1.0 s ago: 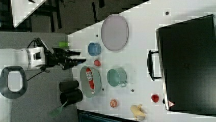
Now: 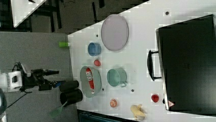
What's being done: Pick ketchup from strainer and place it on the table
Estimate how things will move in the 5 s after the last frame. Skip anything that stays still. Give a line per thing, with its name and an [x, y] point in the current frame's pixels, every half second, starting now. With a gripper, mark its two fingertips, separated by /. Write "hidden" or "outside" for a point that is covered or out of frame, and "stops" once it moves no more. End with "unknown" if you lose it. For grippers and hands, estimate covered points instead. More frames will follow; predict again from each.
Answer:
red ketchup bottle: [90, 80] [90, 80] [90, 80] [90, 80] [90, 80] [90, 80] [89, 80] [78, 78] [66, 76] [82, 61] [98, 46]
black two-finger gripper: [59, 72]/[66, 82] [60, 79]/[65, 85] [62, 85]/[66, 87] [78, 84]/[81, 85] [86, 84]/[90, 84] [87, 82]/[91, 82] [87, 81]/[92, 81] [77, 80]/[82, 80] [65, 79]/[70, 79] [82, 64]/[88, 64] [100, 50]/[105, 50]

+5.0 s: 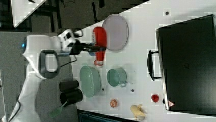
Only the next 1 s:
red ketchup bottle: [100, 44] [121, 53] [126, 64]
black two-finger gripper: [101, 49]/[106, 49] [122, 57]/[127, 57] [126, 66]/[131, 67]

